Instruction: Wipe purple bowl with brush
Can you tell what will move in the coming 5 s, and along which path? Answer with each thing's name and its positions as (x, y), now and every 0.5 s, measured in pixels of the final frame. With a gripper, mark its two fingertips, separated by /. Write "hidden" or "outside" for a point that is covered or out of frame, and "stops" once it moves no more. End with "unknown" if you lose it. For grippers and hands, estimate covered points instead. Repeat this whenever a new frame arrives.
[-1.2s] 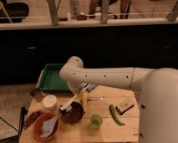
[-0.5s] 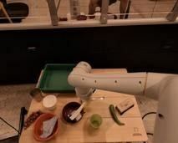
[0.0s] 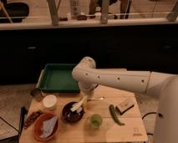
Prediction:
white dish brush: (82, 101) (78, 100) (77, 102) stops
robot's right gripper: (87, 99)/(86, 98) (82, 98)/(81, 97) (82, 100)/(81, 99) stops

